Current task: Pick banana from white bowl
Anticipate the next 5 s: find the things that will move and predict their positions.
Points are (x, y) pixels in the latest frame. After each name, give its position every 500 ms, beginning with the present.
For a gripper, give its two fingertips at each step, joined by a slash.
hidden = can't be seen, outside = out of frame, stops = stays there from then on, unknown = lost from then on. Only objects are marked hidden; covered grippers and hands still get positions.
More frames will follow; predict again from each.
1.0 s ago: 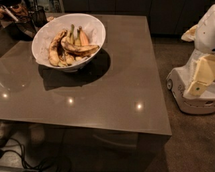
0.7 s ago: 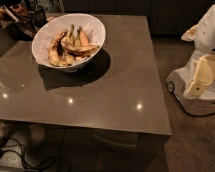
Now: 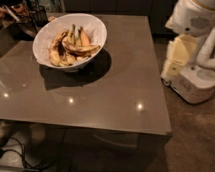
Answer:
robot gripper with yellow fingers: (165, 79)/(166, 26) (149, 70)/(152, 21) (132, 60)/(138, 16) (115, 53)/(124, 12) (97, 47)/(107, 11) (82, 44)/(94, 11) (73, 45)/(89, 15) (64, 46)/(83, 19) (60, 48)/(82, 25) (61, 50)/(81, 30) (61, 51)/(80, 33)

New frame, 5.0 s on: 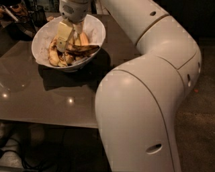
brown-spotted ripe banana: (78, 49) (78, 49) (78, 49) (78, 49) (78, 49) (78, 48) (77, 48) (77, 47) (75, 44) (75, 40) (75, 38)
robot gripper with yellow fingers: (61, 51)/(80, 33) (62, 52)/(78, 36) (63, 53)/(77, 39) (63, 54)/(77, 40) (64, 55)/(78, 41) (66, 56)/(77, 44) (70, 53)/(76, 44) (69, 52)/(75, 43) (67, 50)/(74, 40) (66, 45)/(73, 35) (66, 44)/(73, 34)

